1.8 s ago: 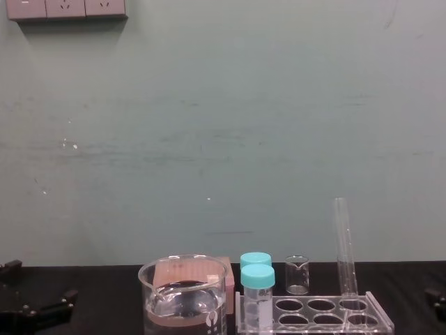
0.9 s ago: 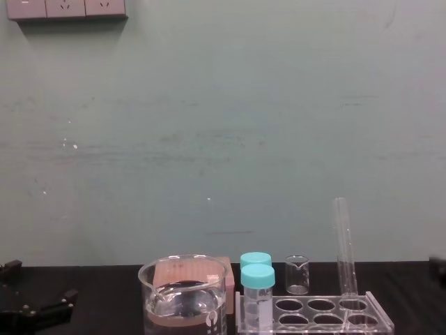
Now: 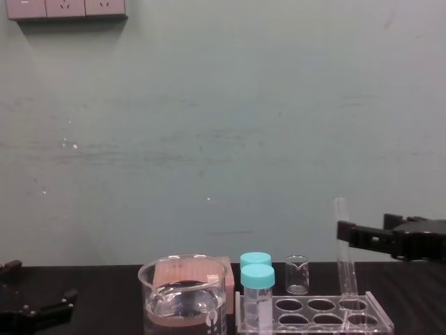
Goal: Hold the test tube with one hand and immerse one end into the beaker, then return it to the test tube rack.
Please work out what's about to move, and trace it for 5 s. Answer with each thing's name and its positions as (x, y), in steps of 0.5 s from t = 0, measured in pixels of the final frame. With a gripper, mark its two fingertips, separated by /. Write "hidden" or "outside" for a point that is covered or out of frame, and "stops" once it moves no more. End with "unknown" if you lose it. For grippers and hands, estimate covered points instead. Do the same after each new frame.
glass test tube: (348, 278) (348, 278) (348, 278) (348, 278) (348, 278) (350, 277) (349, 273) (350, 265) (355, 258) (358, 227) (373, 176)
right gripper: (341, 230)/(387, 222) (326, 238)/(371, 228) (317, 243)/(362, 233) (318, 245)/(359, 235) (325, 243)/(351, 236) (333, 241)/(346, 237) (332, 236)/(346, 232) (334, 228)/(347, 224) (340, 219)/(353, 214) (346, 186)/(360, 181) (361, 138)/(376, 135)

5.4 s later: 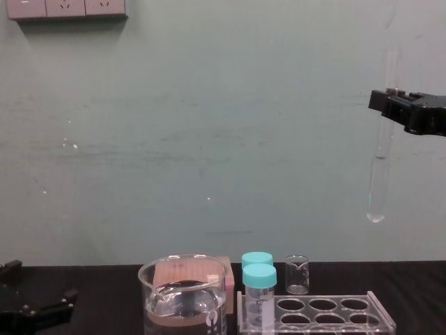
glass test tube: (384, 136) (388, 143) (386, 146) (385, 149) (363, 142) (335, 133) (222, 124) (177, 175) (177, 218) (179, 243) (184, 247)
right gripper: (374, 100)/(390, 97) (377, 105)/(393, 102) (375, 109)/(391, 106) (374, 112)/(390, 109) (352, 106)/(368, 104) (326, 99)/(341, 96) (210, 82)/(225, 79) (163, 136)/(177, 132) (161, 178)/(175, 173) (163, 202)/(176, 196) (168, 207)/(180, 201)

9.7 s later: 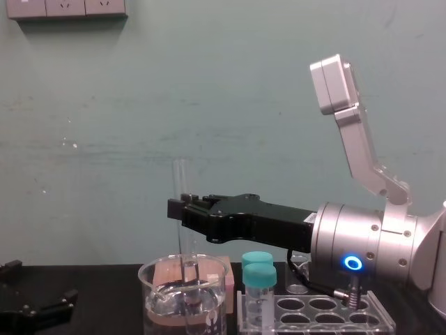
glass test tube: (187, 249) (187, 249) (187, 249) (187, 250) (188, 247) (186, 211) (209, 137) (286, 82) (364, 147) (369, 196) (363, 223)
right gripper: (171, 209)/(184, 203) (171, 208)/(184, 202) (171, 209)/(183, 203) (171, 209)/(184, 204) (172, 207)/(185, 201) (171, 172)/(185, 167) (197, 96)/(212, 93) (275, 41)/(290, 38) (353, 110)/(368, 106) (356, 158)/(370, 154) (349, 185)/(363, 181)

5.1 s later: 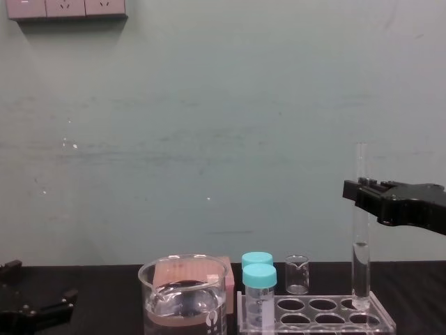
glass test tube: (361, 228) (359, 235) (362, 244) (360, 253) (357, 264) (357, 270) (356, 275) (355, 277) (351, 277) stops
right gripper: (347, 190)/(361, 186) (346, 198)/(360, 194) (349, 206)/(363, 202) (346, 217)/(360, 212) (343, 228)/(357, 224) (343, 234)/(356, 230) (342, 240)/(355, 235) (339, 242)/(358, 236) (332, 243)/(364, 233) (365, 241)/(396, 230) (423, 236)/(445, 225)

